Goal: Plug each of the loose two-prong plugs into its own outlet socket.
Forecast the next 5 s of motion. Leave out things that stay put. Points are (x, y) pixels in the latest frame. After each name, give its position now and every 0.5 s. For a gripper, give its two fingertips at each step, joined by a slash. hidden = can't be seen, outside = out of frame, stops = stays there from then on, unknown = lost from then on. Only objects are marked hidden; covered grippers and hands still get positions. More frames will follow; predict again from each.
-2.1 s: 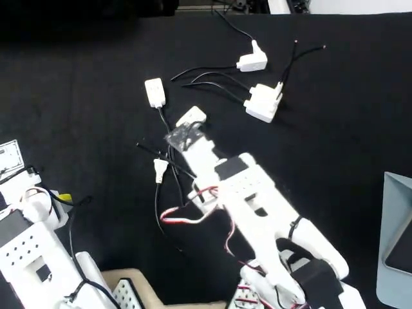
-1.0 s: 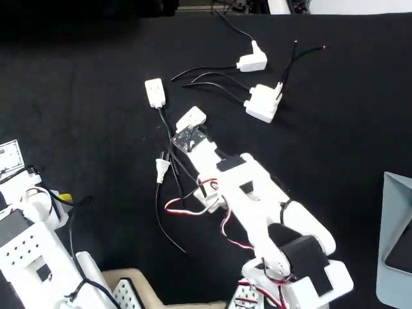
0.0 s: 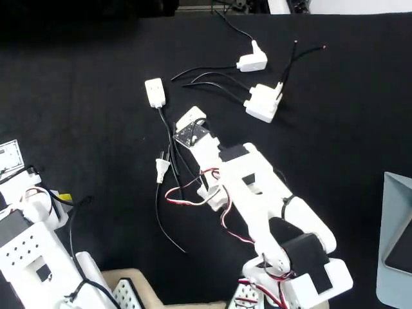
white outlet socket with black cord: (191, 121) (191, 121) (191, 121) (191, 121) (191, 121) (191, 121) (191, 121) (191, 121) (184, 124) (153, 138) (129, 150)
white two-prong plug with black cord: hidden hidden hidden hidden hidden (196, 149) (245, 115) (247, 111) (252, 111) stops
left gripper: (71, 196)/(71, 203) (71, 196)/(71, 203) (89, 162)/(91, 172) (112, 152)/(112, 162) (135, 142)/(134, 152) (157, 131)/(155, 142) (180, 135)/(174, 143) (203, 129)/(189, 134) (192, 126)/(180, 132) (164, 140)/(151, 146) (139, 149)/(124, 156)
right gripper: (203, 196)/(213, 189) (203, 194)/(213, 188) (184, 155)/(194, 150) (186, 154)/(196, 150) (188, 154)/(199, 150) (190, 153)/(202, 150) (239, 115)/(250, 118) (241, 111)/(252, 115) (246, 111)/(257, 115) stops

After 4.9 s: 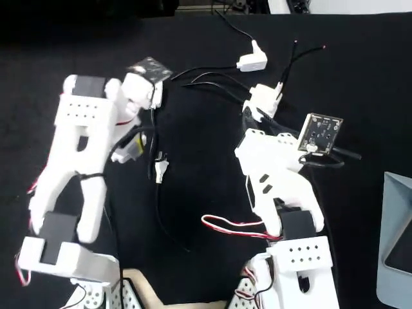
white outlet socket with black cord: (128, 150) (128, 153) (125, 156) (121, 153) (116, 150) (118, 158) (116, 161) (111, 158) (113, 161) (122, 167) (131, 173)
white two-prong plug with black cord: (252, 111) (250, 112) (250, 112) (250, 112) (250, 112) (250, 112) (250, 112) (247, 114) (236, 118) (216, 125) (196, 131)
left gripper: (142, 151)/(127, 157) (136, 152)/(121, 159) (141, 162)/(124, 166) (136, 153)/(123, 158) (128, 148)/(116, 154) (134, 157)/(125, 164) (130, 151)/(125, 158) (122, 146)/(117, 152) (121, 154)/(116, 160) (115, 153)/(112, 161) (109, 152)/(107, 161)
right gripper: (246, 111)/(257, 115) (243, 112)/(255, 116) (243, 112)/(255, 116) (243, 112)/(255, 116) (243, 112)/(255, 116) (243, 112)/(255, 116) (243, 112)/(255, 116) (241, 114)/(253, 117) (229, 119)/(241, 122) (209, 126)/(221, 126) (189, 133)/(200, 130)

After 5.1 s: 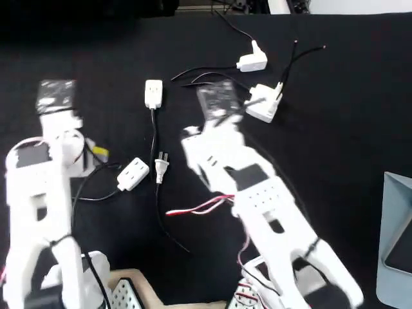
white outlet socket with black cord: (133, 174) (133, 174) (133, 175) (133, 176) (133, 177) (137, 160) (172, 124) (222, 100) (227, 107) stops
white two-prong plug with black cord: (192, 132) hidden hidden hidden hidden hidden hidden hidden hidden (239, 102) (239, 102)
left gripper: (108, 152)/(106, 161) (100, 156)/(100, 165) (93, 160)/(93, 168) (89, 162)/(91, 170) stops
right gripper: (185, 134)/(196, 131) (163, 148)/(174, 143) (142, 162)/(151, 155) (135, 169)/(143, 162) (137, 172)/(145, 165) (143, 156)/(152, 149) (181, 124)/(191, 119) (231, 101)/(244, 98) (205, 126)/(220, 122) (159, 166)/(172, 160) (177, 167)/(189, 161)

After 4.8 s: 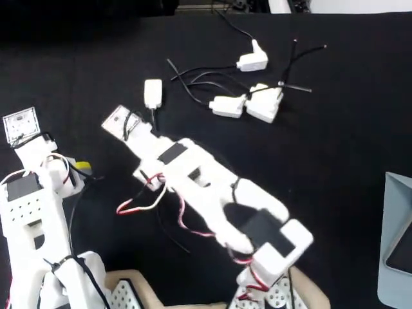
white two-prong plug with black cord: hidden (192, 160) (192, 160) (194, 161) hidden hidden hidden (227, 152) (227, 152) hidden hidden
right gripper: (154, 174)/(165, 167) (212, 158)/(225, 153) (191, 158)/(205, 154) (191, 163)/(203, 158) (204, 154)/(214, 150) (223, 141)/(232, 138) (226, 145)/(235, 140) (227, 149)/(237, 143) (227, 155)/(236, 149) (232, 160)/(240, 155) (223, 166)/(230, 159)

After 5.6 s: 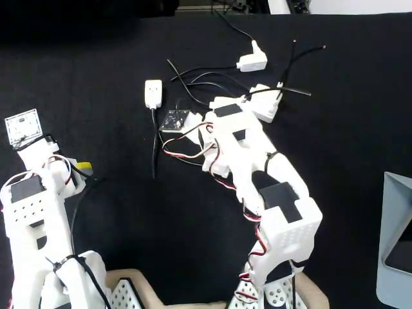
white outlet socket with black cord: (153, 94) (153, 94) (153, 94) (153, 94) (153, 94) (153, 94) (153, 94) (153, 94) (153, 94) (151, 95) (149, 108)
white two-prong plug with black cord: (212, 167) (219, 169) (218, 158) (193, 141) (164, 147) (164, 156) (164, 166) (186, 144) (215, 114) stops
left gripper: (90, 164)/(91, 172) (90, 164)/(91, 172) (97, 163)/(98, 171) (112, 157)/(112, 166) (126, 150)/(127, 158) (146, 145)/(146, 155) (165, 141)/(165, 152) (166, 123)/(165, 132) (162, 102)/(160, 109) (165, 92)/(158, 103) (158, 106)/(148, 113)
right gripper: (212, 172)/(219, 164) (218, 173)/(225, 165) (217, 163)/(224, 155) (191, 147)/(201, 140) (160, 153)/(171, 147) (160, 162)/(170, 156) (159, 171)/(169, 165) (181, 148)/(192, 145) (209, 117)/(221, 118) stops

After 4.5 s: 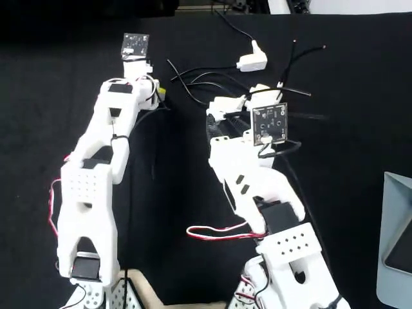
white outlet socket with black cord: (151, 95) (149, 108) (159, 122) (151, 166) (137, 176) (125, 173) (113, 169) (110, 167) (123, 171) (139, 181) (143, 180)
white two-prong plug with black cord: (215, 114) (215, 114) (215, 114) (215, 114) (215, 114) (215, 115) (215, 116) (215, 116) (215, 116) (194, 131) (169, 148)
left gripper: (165, 92)/(158, 103) (158, 106)/(148, 113) (175, 118)/(167, 130) (166, 162)/(158, 172) (154, 169)/(141, 180) (141, 165)/(132, 174) (129, 160)/(122, 168) (123, 157)/(109, 162) (140, 164)/(130, 173) (156, 176)/(149, 184) (125, 169)/(121, 178)
right gripper: (209, 117)/(221, 118) (209, 117)/(221, 118) (209, 117)/(221, 118) (209, 117)/(221, 118) (209, 117)/(221, 118) (209, 117)/(221, 119) (209, 118)/(221, 120) (209, 118)/(221, 120) (209, 118)/(221, 120) (189, 134)/(201, 134) (164, 153)/(175, 148)

